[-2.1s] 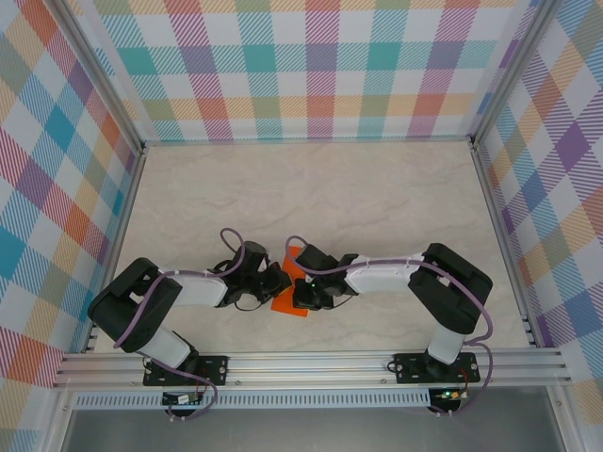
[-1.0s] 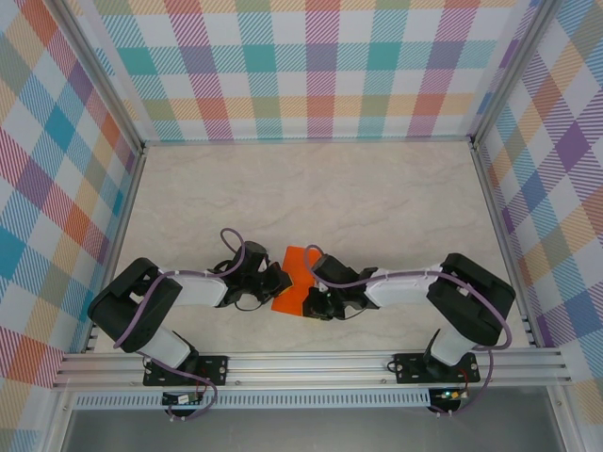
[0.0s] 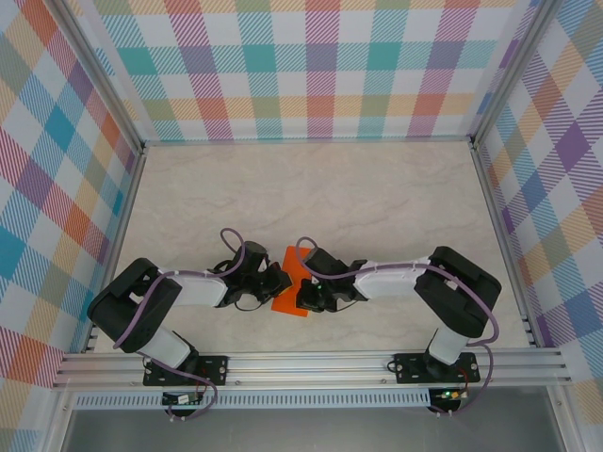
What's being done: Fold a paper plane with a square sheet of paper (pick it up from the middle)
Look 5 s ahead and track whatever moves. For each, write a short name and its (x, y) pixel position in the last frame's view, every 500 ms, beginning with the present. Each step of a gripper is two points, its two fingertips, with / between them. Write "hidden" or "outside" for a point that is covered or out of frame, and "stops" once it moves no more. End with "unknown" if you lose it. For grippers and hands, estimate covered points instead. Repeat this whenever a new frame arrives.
robot's left gripper: (291, 284)/(291, 284) (288, 281)/(288, 281) (282, 273)/(282, 273) (278, 258)/(278, 258) (291, 282)/(291, 282) stops
robot's right gripper: (299, 307)/(301, 307) (300, 307)/(301, 308) (301, 308)/(302, 308) (302, 310)/(304, 310) (301, 309)/(303, 310) (295, 302)/(298, 303) (293, 300)/(295, 301) (297, 313)/(300, 314) (309, 320)/(312, 320) (288, 298)/(290, 298) (295, 302)/(298, 303)

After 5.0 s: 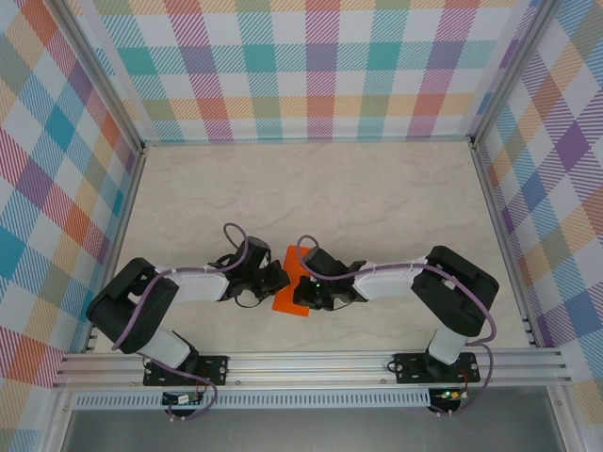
orange paper sheet: (298, 281) (297, 281) (295, 281) (295, 280) (293, 279) (292, 279) (291, 279) (291, 279) (293, 274) (318, 251) (328, 254)
robot's left gripper: (289, 283)/(289, 283) (288, 283)/(288, 283) (283, 285)/(283, 285) (284, 284)/(284, 284) (285, 283)/(285, 283) (284, 284)/(284, 284) (282, 284)/(282, 284) (281, 283)/(281, 283) (280, 278)/(281, 278) (253, 276)/(258, 273) (221, 285)/(227, 280)
robot's right gripper: (295, 302)/(298, 303) (313, 316)/(320, 318) (302, 287)/(314, 292) (300, 287)/(311, 291) (298, 284)/(309, 290) (298, 284)/(308, 290) (299, 285)/(308, 290) (296, 284)/(304, 288) (294, 285)/(298, 287) (318, 257)/(321, 258) (333, 260)/(336, 259)

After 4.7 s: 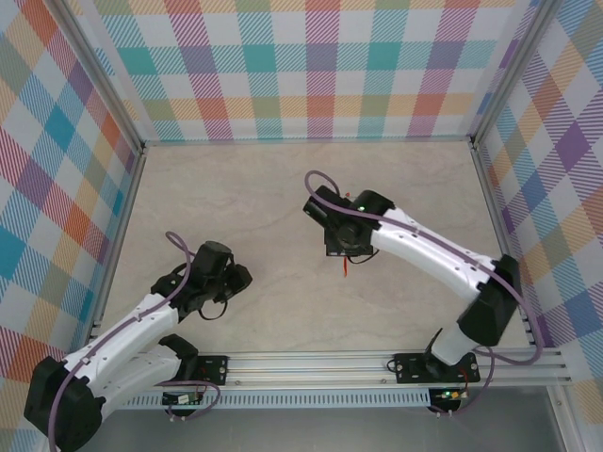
orange paper sheet: (346, 234) (316, 267) (307, 274) stops
robot's left gripper: (241, 281)/(247, 277) (213, 286)/(220, 280) (237, 280)/(245, 274) (275, 269)/(283, 264) (285, 266)/(292, 262) (296, 259)/(303, 255) (297, 263)/(303, 260) stops
robot's right gripper: (343, 246)/(346, 246) (304, 275)/(313, 273) (306, 281)/(315, 283) (295, 290)/(299, 291) (314, 271)/(322, 273) (318, 288)/(330, 292) (317, 291)/(329, 296) (312, 289)/(321, 293) (314, 280)/(327, 285) (312, 283)/(322, 287) (302, 275)/(314, 281)

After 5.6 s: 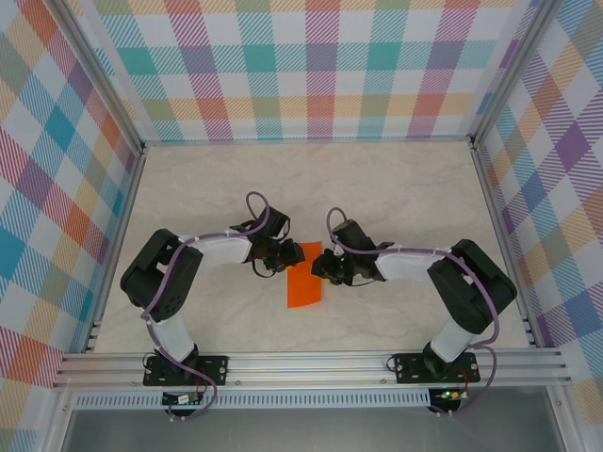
robot's left gripper: (295, 264)/(302, 261) (283, 262)/(299, 260) (282, 294)/(303, 311) (296, 295)/(313, 318) (304, 296)/(307, 301) (300, 292)/(300, 292) (298, 296)/(298, 296) (294, 295)/(294, 295) (293, 294)/(293, 294) (290, 291)/(290, 291) (290, 287)/(290, 287)
robot's right gripper: (312, 273)/(317, 276) (310, 277)/(311, 278) (307, 277)/(309, 278) (308, 278)/(310, 279) (309, 279)/(311, 281) (309, 280)/(312, 281) (316, 269)/(326, 274) (303, 262)/(304, 263) stops

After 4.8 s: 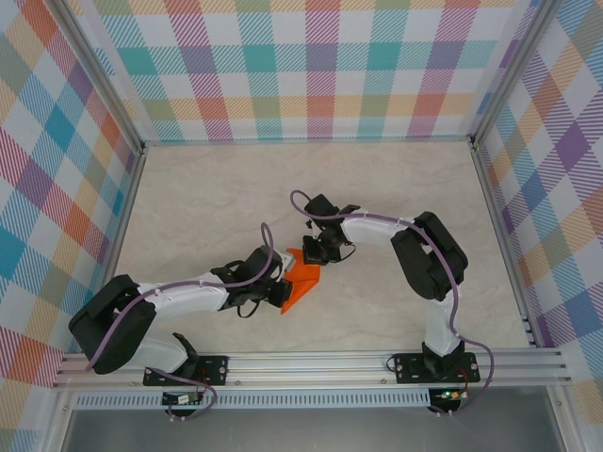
robot's right gripper: (308, 263)/(309, 264) (308, 263)/(309, 264) (307, 263)/(309, 264) (307, 263)/(309, 264) (307, 264)/(309, 264) (306, 264)/(309, 264) (321, 255)/(326, 256) (310, 291)/(311, 291) (294, 300)/(294, 300) (293, 302)/(293, 302) (291, 304)/(291, 304)

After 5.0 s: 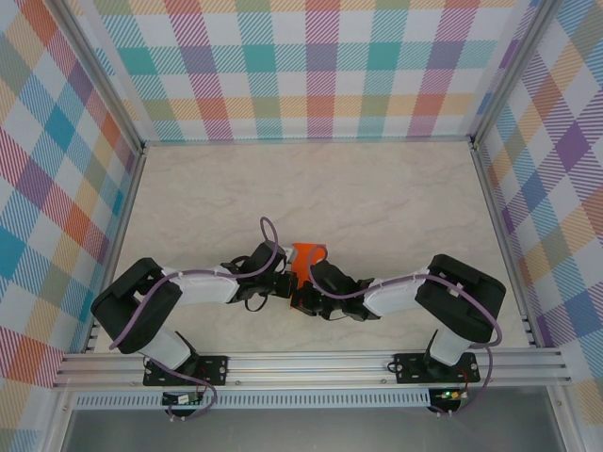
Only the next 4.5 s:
robot's right gripper: (291, 304)/(291, 304) (291, 305)/(291, 305) (310, 290)/(310, 290) (303, 285)/(303, 285) (311, 290)/(311, 290) (320, 276)/(320, 276) (321, 279)/(321, 279) (326, 269)/(326, 269) (326, 271)/(327, 271) (329, 267)/(329, 267)

